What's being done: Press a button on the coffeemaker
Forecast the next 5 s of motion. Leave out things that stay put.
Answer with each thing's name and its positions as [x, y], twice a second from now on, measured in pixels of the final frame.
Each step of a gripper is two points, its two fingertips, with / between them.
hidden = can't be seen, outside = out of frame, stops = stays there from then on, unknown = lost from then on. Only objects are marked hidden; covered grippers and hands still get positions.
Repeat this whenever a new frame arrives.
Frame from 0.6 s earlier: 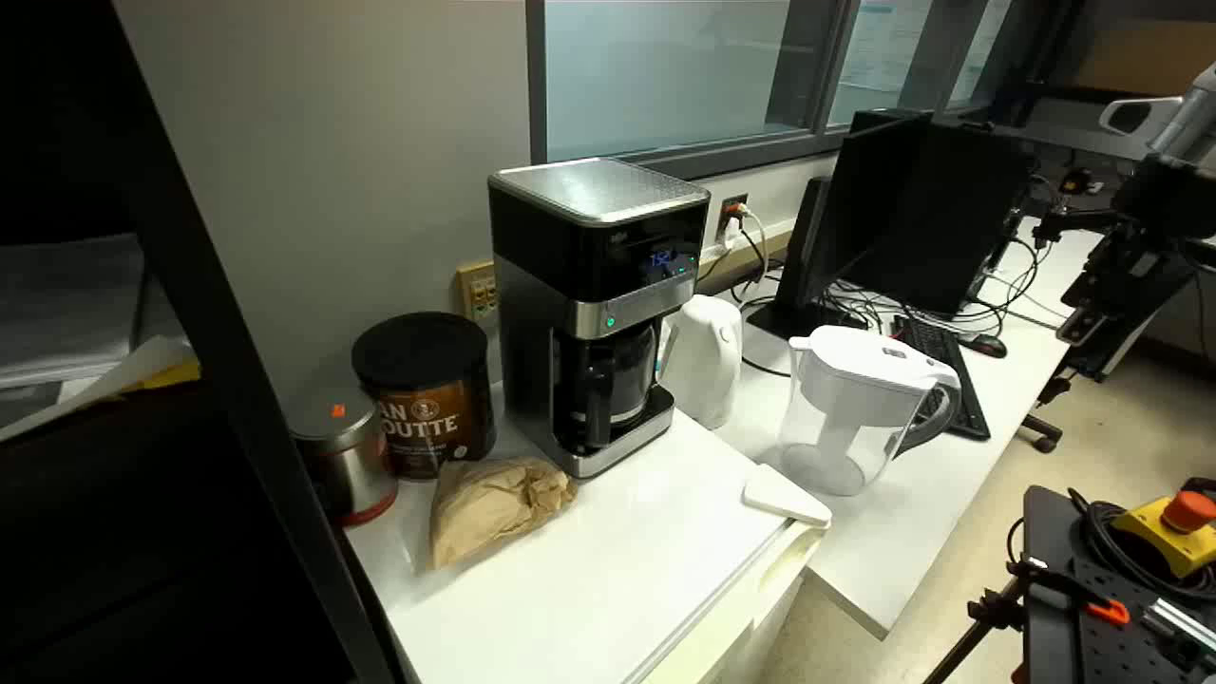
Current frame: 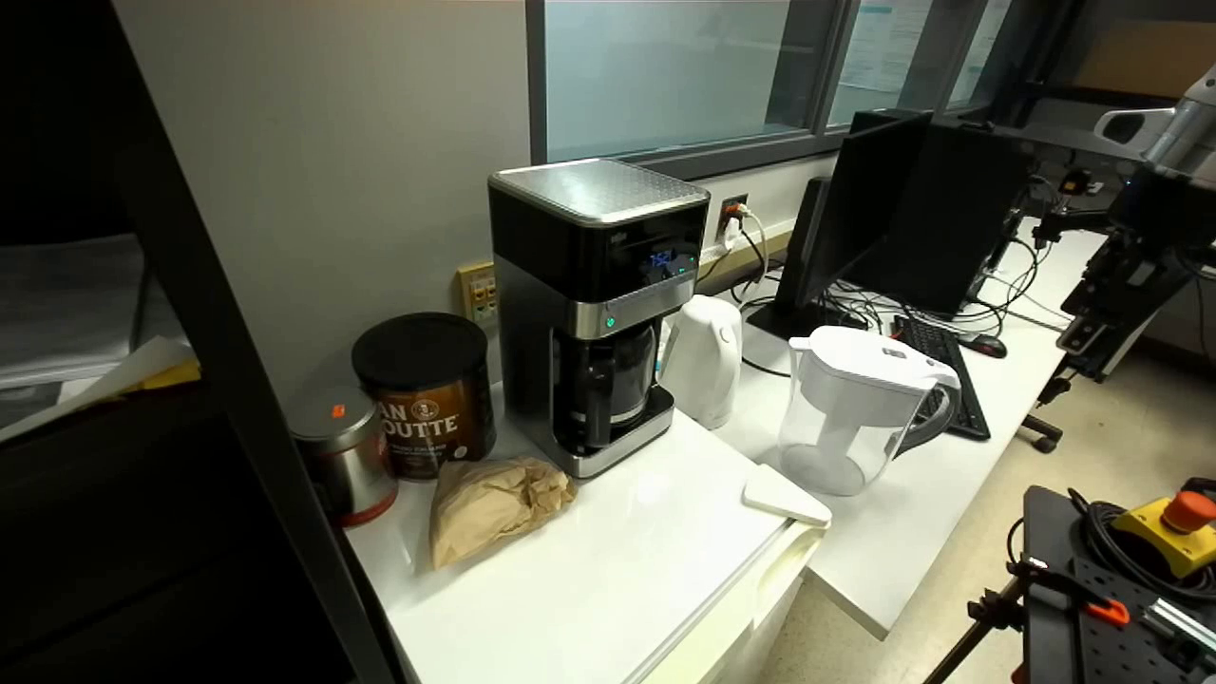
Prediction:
gripper: [1071, 314]/[1066, 348] [1064, 308]/[1060, 345] [1008, 312]/[1015, 366] [932, 303]/[934, 331] [854, 293]/[854, 293] [792, 283]/[792, 283] [749, 282]/[749, 282] [721, 281]/[721, 281] [700, 283]/[700, 284] [688, 279]/[688, 280] [687, 282]/[687, 282]

